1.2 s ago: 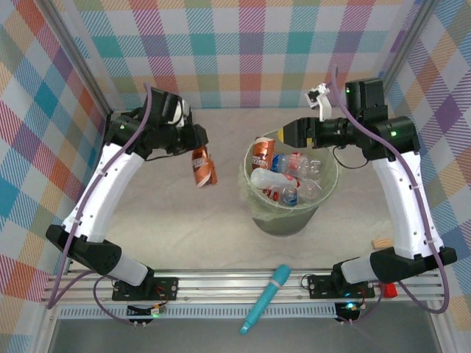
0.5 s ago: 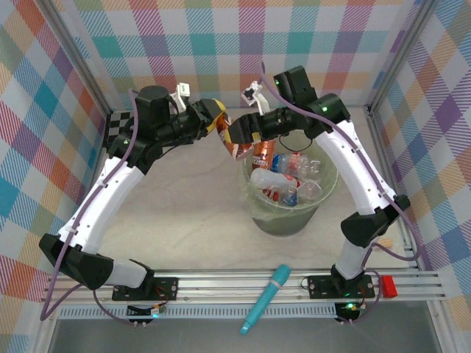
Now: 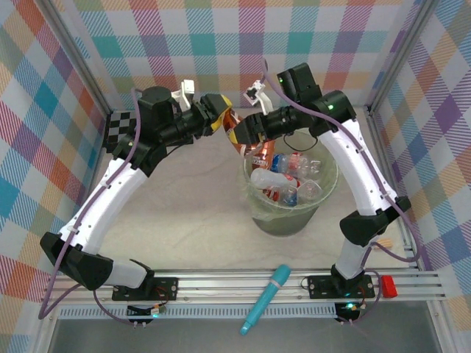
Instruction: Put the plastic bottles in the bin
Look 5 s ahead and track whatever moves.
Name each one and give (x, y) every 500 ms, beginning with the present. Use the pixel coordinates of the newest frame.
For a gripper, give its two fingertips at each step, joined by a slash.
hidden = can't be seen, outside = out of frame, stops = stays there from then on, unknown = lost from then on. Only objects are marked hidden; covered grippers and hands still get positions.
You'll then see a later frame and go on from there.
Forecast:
brown-orange labelled plastic bottle: (238, 130) (285, 117) (300, 132) (304, 141) (301, 145) (298, 147) (292, 144) (284, 142) (275, 141) (266, 139) (248, 138)
green lined bin with bottles: (288, 181) (288, 181) (288, 181) (288, 181) (288, 181) (288, 181) (288, 181) (281, 180) (273, 179) (266, 178) (251, 177)
robot's left gripper: (225, 114)/(230, 104) (221, 135)/(233, 120) (229, 162)/(243, 152) (230, 163)/(244, 154) (231, 164)/(245, 156) (232, 163)/(245, 155) (233, 163)/(245, 155) (233, 159)/(246, 151) (227, 158)/(246, 149) (175, 158)/(196, 146) (133, 179)/(159, 167)
robot's right gripper: (233, 138)/(242, 136) (283, 133)/(294, 127) (311, 149)/(320, 136) (313, 155)/(319, 140) (306, 164)/(316, 135) (323, 141)/(339, 123) (309, 138)/(327, 122) (335, 139)/(355, 141) (322, 162)/(340, 168) (294, 158)/(307, 165) (285, 128)/(306, 137)

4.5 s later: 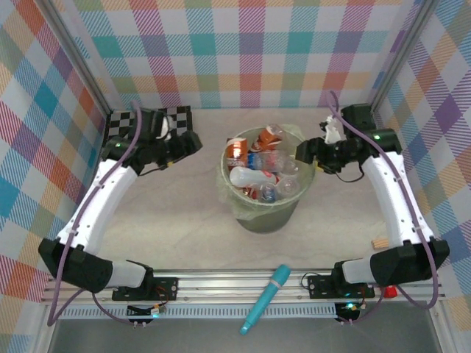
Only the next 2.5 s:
brown-orange labelled plastic bottle: (266, 139) (248, 138) (237, 137) stops
green lined bin with bottles: (266, 178) (251, 177) (242, 176) stops
robot's left gripper: (177, 157)/(197, 146) (133, 179)/(160, 167) (135, 179)/(160, 173) (143, 174)/(167, 169) stops
robot's right gripper: (295, 158)/(308, 165) (283, 128)/(305, 138) (309, 172)/(334, 173) (310, 173)/(334, 173) (311, 170)/(335, 170) (310, 169)/(335, 169)

